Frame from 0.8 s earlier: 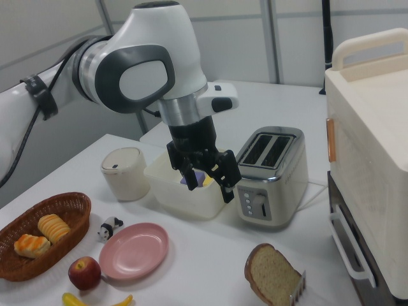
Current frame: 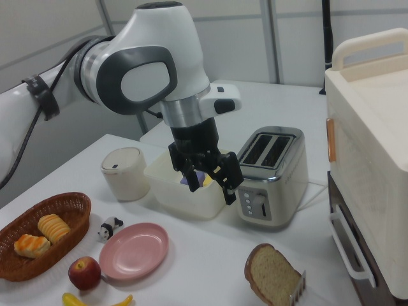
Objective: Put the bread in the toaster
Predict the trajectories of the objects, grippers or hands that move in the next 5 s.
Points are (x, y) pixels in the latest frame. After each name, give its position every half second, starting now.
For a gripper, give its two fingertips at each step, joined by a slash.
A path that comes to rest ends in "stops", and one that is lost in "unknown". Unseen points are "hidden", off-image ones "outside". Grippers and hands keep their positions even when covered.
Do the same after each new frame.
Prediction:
slice of bread: (273, 275) (273, 275) (273, 275) (273, 275) (273, 276) (273, 276) (275, 261) (277, 243) (274, 203) (270, 157) (267, 125)
gripper: (231, 201)/(198, 190) (232, 204)/(198, 192) (249, 229)/(216, 215) (270, 244)/(238, 230) (274, 260)/(242, 247) (263, 261)/(251, 256) (263, 256)/(260, 254) (262, 224)/(259, 223) (254, 175)/(251, 174) (255, 126)/(253, 125) (250, 123)/(248, 122)

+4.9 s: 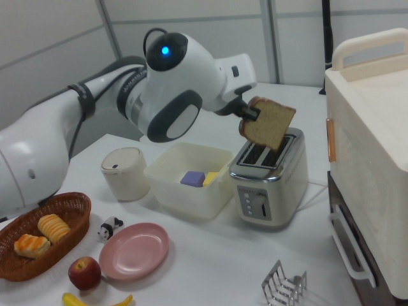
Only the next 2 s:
slice of bread: (267, 123) (266, 133) (265, 142) (269, 149) (273, 152)
gripper: (249, 118)/(247, 117) (251, 133)/(249, 132) (249, 143)/(246, 142) (254, 144)/(240, 138) (248, 142)/(230, 134)

